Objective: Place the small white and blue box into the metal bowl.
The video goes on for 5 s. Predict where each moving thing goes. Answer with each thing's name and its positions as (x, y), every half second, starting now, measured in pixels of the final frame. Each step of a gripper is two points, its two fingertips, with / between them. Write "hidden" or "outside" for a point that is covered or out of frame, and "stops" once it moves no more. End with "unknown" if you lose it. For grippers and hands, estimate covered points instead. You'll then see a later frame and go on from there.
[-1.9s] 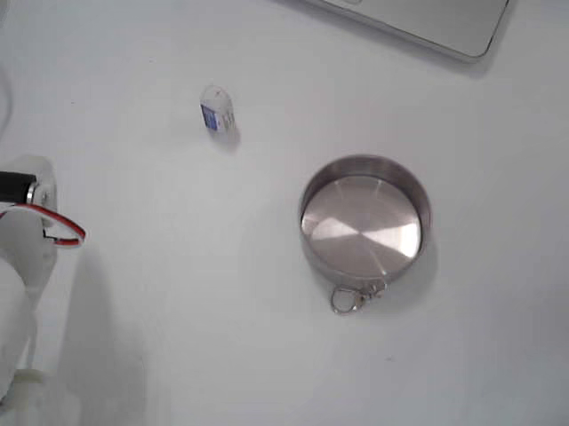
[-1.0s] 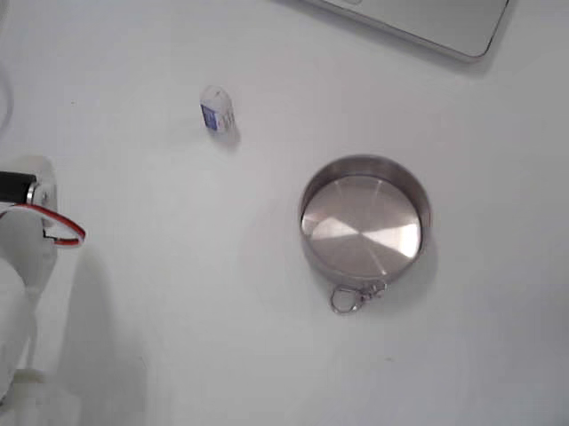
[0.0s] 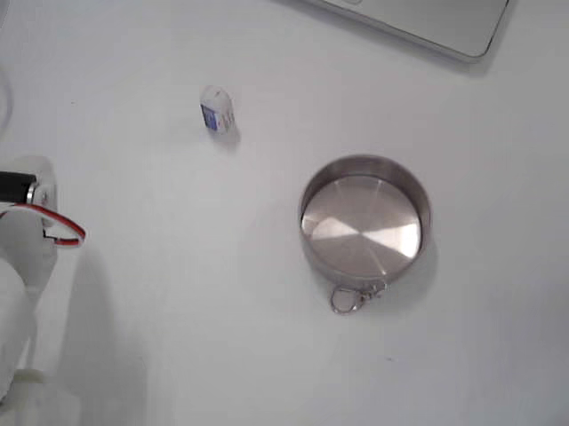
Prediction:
white robot gripper: (27, 158)/(36, 159) (27, 158)/(36, 159) (27, 158)/(36, 159) (27, 158)/(36, 159) (27, 158)/(36, 159) (62, 160)/(72, 162) (106, 61)/(115, 65) (158, 92)/(167, 95) (174, 142)/(213, 150) (190, 124)/(239, 135) (190, 105)/(251, 120)

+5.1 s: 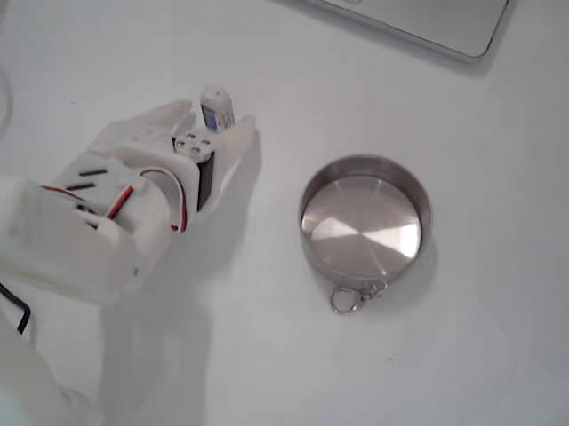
small white and blue box: (217, 109) (206, 106) (236, 94) (299, 138) (350, 174) (353, 187) (345, 221) stops
white robot gripper: (189, 102)/(252, 118) (192, 92)/(231, 102) (223, 82)/(261, 90) (289, 122)/(326, 136) (345, 154)/(379, 174) (346, 154)/(379, 176) (280, 130)/(317, 154) (126, 75)/(147, 84) (3, 48)/(12, 45) (6, 115)/(15, 114) (12, 128)/(21, 128)

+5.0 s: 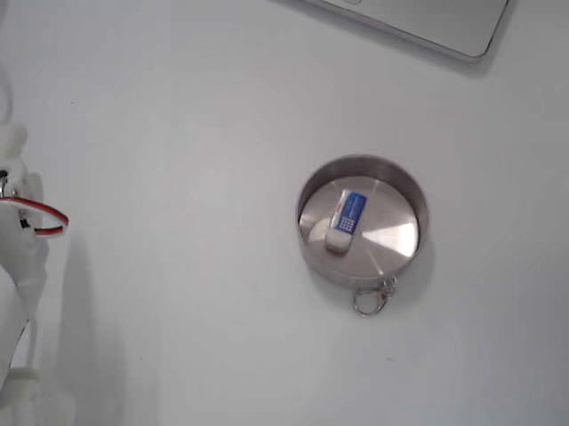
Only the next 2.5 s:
white robot gripper: (12, 128)/(21, 128) (12, 141)/(22, 141) (12, 153)/(22, 153) (12, 166)/(22, 166) stops

